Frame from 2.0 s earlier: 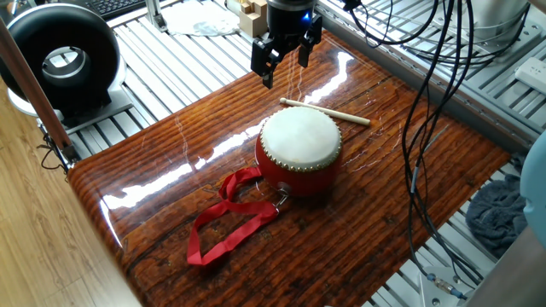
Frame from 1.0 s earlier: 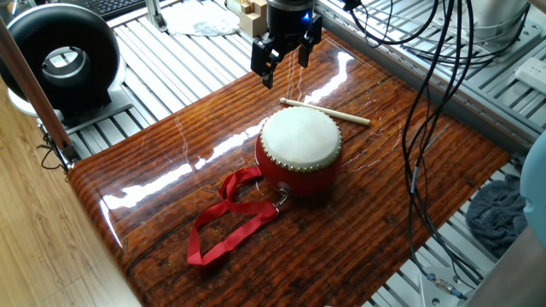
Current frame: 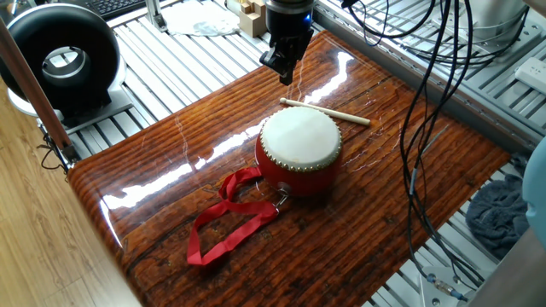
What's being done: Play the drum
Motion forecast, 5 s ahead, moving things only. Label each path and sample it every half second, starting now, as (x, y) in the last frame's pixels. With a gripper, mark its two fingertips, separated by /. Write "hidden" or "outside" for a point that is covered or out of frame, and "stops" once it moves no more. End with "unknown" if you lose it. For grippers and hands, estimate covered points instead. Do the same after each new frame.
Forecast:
gripper: (286, 83)/(286, 82) (287, 83)/(287, 82) (286, 79)/(287, 79) (299, 80)/(299, 79) (315, 79)/(315, 78) (319, 80)/(319, 80) (318, 81)/(318, 80) (316, 75)/(316, 75) (315, 75)/(315, 75) (314, 78)/(314, 78) (319, 77)/(319, 77)

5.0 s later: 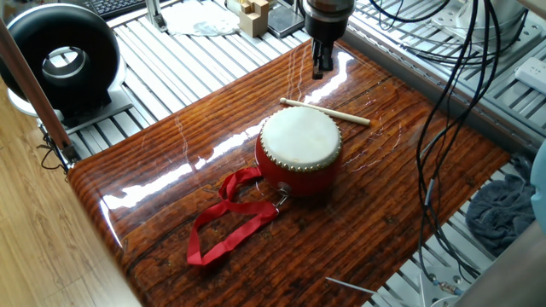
gripper: (318, 78)/(318, 77) (320, 76)/(320, 76) (327, 82)/(327, 79) (332, 90)/(331, 83) (332, 96)/(333, 87) (334, 104)/(335, 91) (339, 111)/(339, 99) (345, 116)/(344, 104) (349, 113)/(348, 102) (347, 120)/(346, 109) (347, 121)/(346, 110)

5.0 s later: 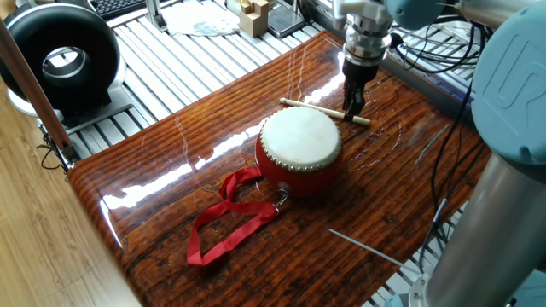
wooden drumstick: (326, 112) (326, 112) (326, 109) (325, 109) (324, 111) (323, 105) (322, 99) (317, 85) (315, 68) (311, 61) (316, 69)
gripper: (347, 121)/(346, 110) (346, 120)/(345, 110) (343, 119)/(342, 110) (340, 116)/(340, 111) (339, 113)/(339, 112) (339, 107)/(339, 107) (337, 99)/(337, 98) (333, 85)/(333, 85) (333, 66)/(333, 66) (329, 56)/(329, 56) (331, 65)/(331, 65)

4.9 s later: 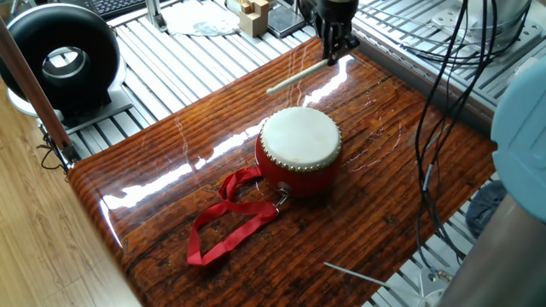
wooden drumstick: (315, 67) (320, 75) (323, 77) (322, 75) (321, 72) (326, 73) (333, 78) (336, 77) (339, 76) (340, 73) (340, 70)
gripper: (330, 63)/(330, 63) (335, 70)/(335, 69) (338, 71)/(338, 71) (339, 71)/(338, 71) (335, 67)/(334, 66) (338, 67)/(338, 67) (342, 73)/(342, 72) (345, 86)/(344, 85) (347, 87)/(347, 87) (351, 64)/(350, 64) (351, 62)/(350, 62)

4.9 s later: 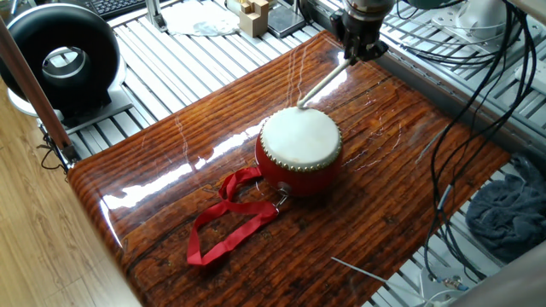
wooden drumstick: (340, 68) (339, 76) (336, 81) (333, 84) (331, 88) (332, 95) (330, 100) (326, 103) (324, 105) (323, 108) (322, 111)
gripper: (351, 61)/(350, 61) (350, 70)/(350, 70) (351, 77)/(351, 77) (351, 81)/(351, 81) (349, 88)/(349, 88) (348, 97)/(348, 97) (347, 105)/(347, 105) (343, 109)/(343, 109) (337, 112)/(338, 112) (336, 117)/(336, 117) (334, 123)/(340, 113)

